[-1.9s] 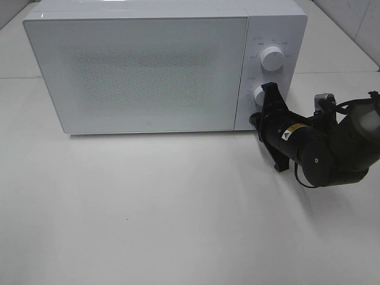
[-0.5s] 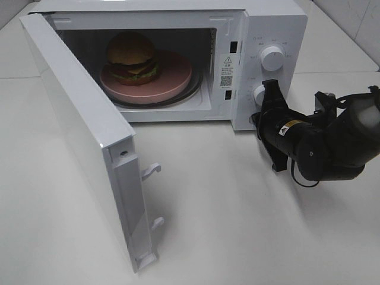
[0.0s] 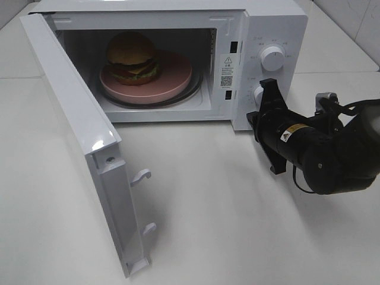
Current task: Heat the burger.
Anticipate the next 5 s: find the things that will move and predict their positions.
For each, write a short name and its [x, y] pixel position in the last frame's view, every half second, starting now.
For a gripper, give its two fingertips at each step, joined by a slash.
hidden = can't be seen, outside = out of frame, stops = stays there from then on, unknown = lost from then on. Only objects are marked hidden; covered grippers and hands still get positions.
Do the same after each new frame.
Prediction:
right gripper: [250, 115]/[250, 119] [264, 133]/[264, 137] [274, 160]/[270, 174] [279, 167]/[267, 204] [253, 135]/[241, 188] [203, 99]/[198, 146] [180, 93]/[178, 137] [168, 87]/[166, 128] [159, 81]/[156, 121] [159, 78]/[156, 116] [159, 75]/[156, 112]

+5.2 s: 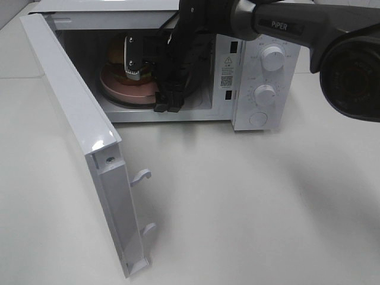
pink plate: [146, 77] [146, 77] [146, 77] [150, 77] [155, 77] [158, 78] [161, 82] [163, 87] [160, 84] [157, 82] [158, 86]
burger: [132, 59] [132, 59] [132, 59] [137, 59] [142, 58] [146, 60] [149, 63] [151, 66] [149, 64] stops
right gripper: [159, 74]/[156, 110] [159, 85]/[156, 120] [158, 87]/[156, 119] [158, 88]/[156, 113] [157, 89]/[156, 107] [159, 92]/[158, 105] [162, 98]/[161, 110] [166, 103]/[164, 115] [168, 101]/[167, 113] [171, 100]/[169, 111] [178, 105]/[177, 116]

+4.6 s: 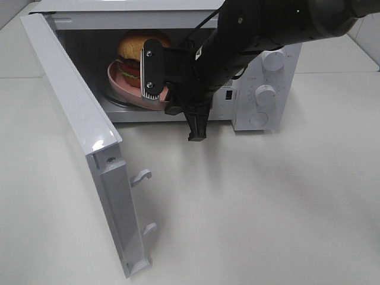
pink plate: [156, 81] [158, 87] [163, 93] [184, 94] [221, 96] [272, 93] [324, 90] hidden hidden hidden hidden
burger: [145, 60] [147, 62] [151, 64] [172, 62] [210, 61] [261, 55] [312, 49] hidden hidden hidden hidden
right gripper: [171, 100]/[170, 111] [180, 106]/[179, 117] [191, 112]/[191, 122] [220, 114]/[219, 124] [261, 116]/[260, 128] [303, 120]/[302, 134] [345, 123]/[343, 140] outside outside outside outside

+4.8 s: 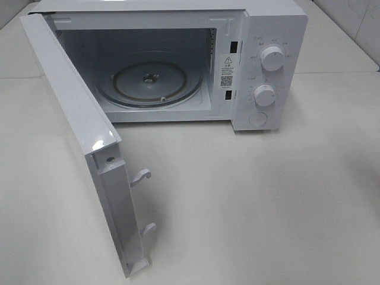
right gripper: outside outside outside outside [372, 199]/[368, 208] [353, 167]/[347, 190] outside outside outside outside outside

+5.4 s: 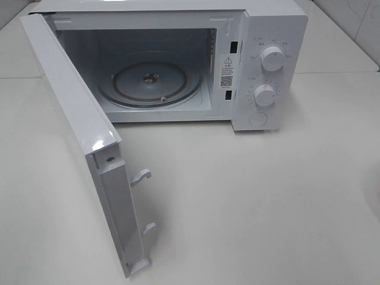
white microwave door: [84, 142] [84, 142] [84, 142] [84, 142] [84, 142] [84, 142] [84, 142] [84, 142] [89, 139] [113, 124] [132, 103]
left gripper: outside outside outside outside outside outside [9, 87]/[12, 93] [21, 87]/[24, 92] [44, 91]/[48, 96] [61, 99]/[65, 103] [80, 85]/[83, 89]

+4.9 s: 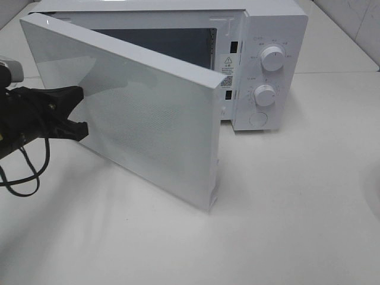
white microwave door: [131, 107] [138, 87] [140, 78] stops
left gripper: [78, 89]/[81, 93] [87, 69]/[90, 72] [104, 59]/[108, 62] [127, 57]/[131, 60] [150, 54]/[155, 57] [165, 27]/[169, 30] [174, 44]/[178, 48] [169, 79]/[174, 83] [129, 147]/[137, 153] [12, 126]/[18, 130] outside

